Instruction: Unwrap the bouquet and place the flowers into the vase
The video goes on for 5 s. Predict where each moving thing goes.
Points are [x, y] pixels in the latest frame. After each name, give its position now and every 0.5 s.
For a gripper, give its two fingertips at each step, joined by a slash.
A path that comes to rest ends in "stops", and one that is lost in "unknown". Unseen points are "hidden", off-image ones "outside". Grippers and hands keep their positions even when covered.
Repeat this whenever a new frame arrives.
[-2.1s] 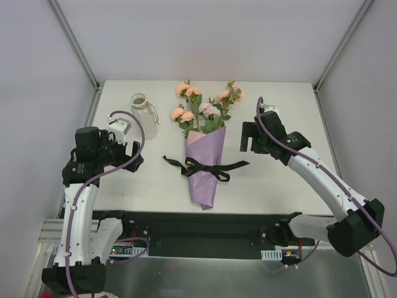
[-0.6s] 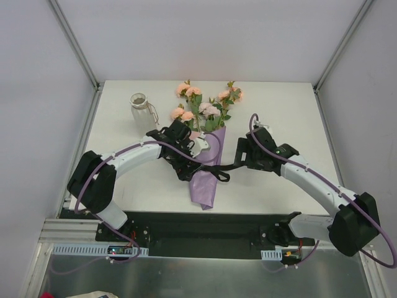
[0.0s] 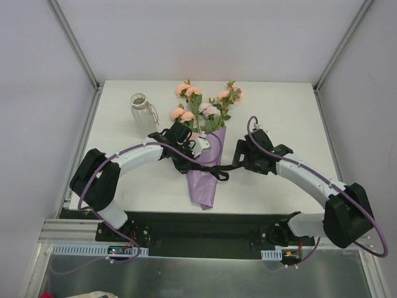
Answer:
black ribbon with gold lettering: [206, 168] [201, 169] [198, 170] [197, 170] [196, 170] [196, 170] [196, 171] [195, 169] [194, 168] [197, 165] [204, 160]
purple and pink wrapping paper: [205, 166] [196, 165] [191, 165] [191, 165] [191, 165] [191, 165] [191, 165] [191, 165] [189, 164] stops
pale pink flower stem: [209, 135] [204, 135] [201, 135] stops
short peach flower stem: [189, 140] [185, 139] [182, 138] stops
robot's left gripper: [189, 169]/[189, 169] [177, 160]/[178, 160] [173, 160]/[177, 168] [168, 167]/[170, 170] [170, 170]/[171, 171] [168, 165]/[174, 175] [172, 172]/[173, 172] [174, 164]/[175, 164] [173, 163]/[173, 164] [173, 163]/[174, 164] [202, 142]/[202, 143]
robot's right gripper: [234, 164]/[254, 169] [229, 166]/[249, 169] [219, 171]/[238, 166] [214, 177]/[230, 166] [202, 175]/[216, 164] [210, 169]/[210, 169] [216, 169]/[218, 168] [210, 176]/[220, 167] [197, 170]/[204, 164] [215, 161]/[215, 161] [264, 143]/[264, 143]

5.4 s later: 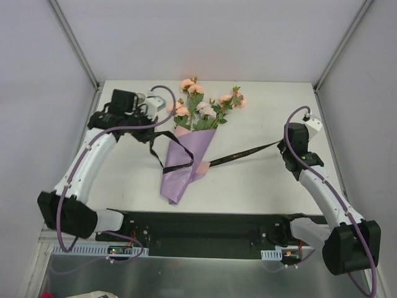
purple and pink wrapping paper: [187, 163] [187, 163] [187, 163] [198, 165] [203, 166] [203, 166] [203, 166] [205, 163] [205, 150] [214, 147] [241, 161]
pale pink flower stem: [199, 135] [199, 135] [199, 135] [205, 135] [209, 135] [209, 135] [209, 135] [211, 133] [213, 131] stops
short peach flower stem: [180, 137] [180, 137] [180, 137] [185, 138] [187, 139] [187, 139] [187, 139] [188, 138] [190, 137] stops
leafy peach flower stem: [215, 127] [215, 127] [215, 127] [219, 126] [221, 125] [221, 125] [221, 125] [223, 123] [224, 122] stops
robot's left gripper: [155, 137]/[155, 137] [119, 143]/[137, 157] [149, 151]/[163, 166] [163, 155]/[174, 172] [162, 139]/[176, 156] [127, 144]/[147, 154] [133, 153]/[152, 161] [132, 153]/[151, 162] [132, 153]/[151, 162] [133, 151]/[151, 160] [134, 149]/[152, 158]
robot's right gripper: [288, 141]/[288, 141] [289, 140]/[306, 152] [250, 142]/[272, 145] [261, 142]/[284, 147] [241, 155]/[264, 151] [199, 195]/[210, 174] [197, 207]/[202, 185] [194, 195]/[200, 175] [195, 172]/[208, 157] [225, 162]/[250, 157] [237, 146]/[263, 150]

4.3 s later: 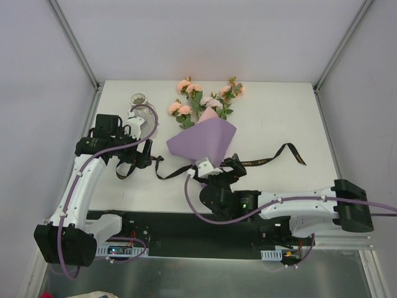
purple and pink wrapping paper: [203, 142] [231, 156] [243, 161] [244, 161] [244, 161] [243, 161] [239, 161] [228, 165] [224, 166] stops
robot's left gripper: [132, 153]/[151, 162] [134, 149]/[152, 158] [134, 146]/[152, 156] [133, 145]/[152, 155] [132, 145]/[151, 155] [132, 146]/[151, 155] [131, 144]/[150, 154] [112, 140]/[137, 148] [114, 134]/[138, 142] [167, 144]/[181, 155] [184, 147]/[194, 154]
robot's right gripper: [213, 163]/[234, 154] [229, 160]/[255, 160] [265, 125]/[291, 136] [249, 130]/[271, 136] [250, 153]/[269, 160] [244, 152]/[248, 154] [206, 151]/[211, 150] [164, 174]/[176, 164] [171, 157]/[186, 146] [229, 121]/[244, 120] [234, 123]/[248, 124]

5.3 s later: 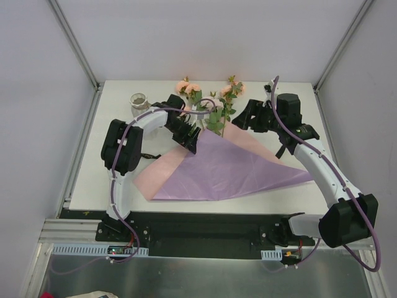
purple and pink wrapping paper: [222, 166] [223, 166] [223, 165] [224, 166] [224, 169] [224, 179] [225, 194] [225, 199] [225, 202] stops
pale pink flower stem: [215, 130] [215, 130] [215, 130] [215, 130] [215, 130] [215, 130] [215, 130] [215, 130] [215, 130] [214, 130] [211, 123]
leafy peach flower stem: [226, 122] [226, 122] [226, 122] [226, 122] [226, 122] [226, 122] [226, 122] [226, 122] [226, 122] [229, 122] [237, 122]
robot's left gripper: [188, 147]/[196, 152] [197, 152]/[199, 153] [197, 148]/[197, 148] [202, 148]/[202, 149] [204, 180]/[204, 180] [193, 192]/[188, 210] [171, 140]/[177, 165] [126, 145]/[145, 156] [110, 151]/[129, 155] [112, 156]/[130, 158] [112, 161]/[131, 160]
robot's right gripper: [233, 121]/[246, 123] [233, 119]/[245, 121] [233, 119]/[245, 121] [240, 112]/[252, 115] [224, 134]/[234, 135] [214, 177]/[223, 174] [222, 167]/[234, 162] [214, 129]/[222, 128] [215, 130]/[222, 128] [213, 135]/[219, 134] [215, 132]/[215, 132]

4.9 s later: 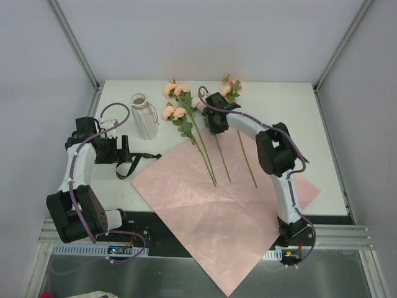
pale pink flower stem: [212, 129] [204, 75] [154, 31] [149, 27] [145, 43] [141, 60] [137, 76] stops
robot's right gripper: [215, 133]/[215, 133] [207, 89]/[208, 89] [149, 42]/[150, 42] [142, 42]/[142, 42] [139, 62]/[139, 61] [137, 91]/[149, 81] [171, 100]/[186, 92] [197, 137]/[213, 132] [202, 135]/[215, 130] [197, 133]/[209, 127] [200, 133]/[203, 132]

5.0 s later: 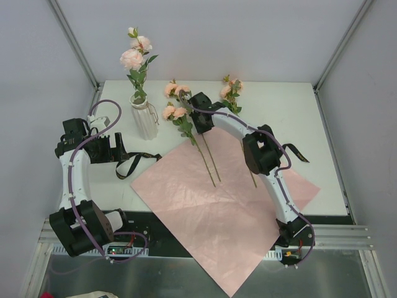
long peach flower stem: [195, 122] [200, 115] [192, 67] [148, 31] [133, 13] [130, 29] [127, 58] [115, 66] [102, 73] stops
robot's left gripper: [107, 159]/[128, 157] [107, 158]/[127, 156] [107, 158]/[127, 157] [98, 153]/[119, 148] [101, 155]/[121, 151] [102, 158]/[122, 154] stops
robot's right gripper: [201, 133]/[202, 132] [208, 129]/[208, 129] [206, 76]/[206, 76] [149, 49]/[150, 49] [134, 45]/[134, 45] [135, 58]/[135, 58] [139, 91]/[143, 87] [150, 93]/[166, 77] [215, 100]/[235, 97] [230, 124]/[246, 122] [234, 125]/[241, 124]

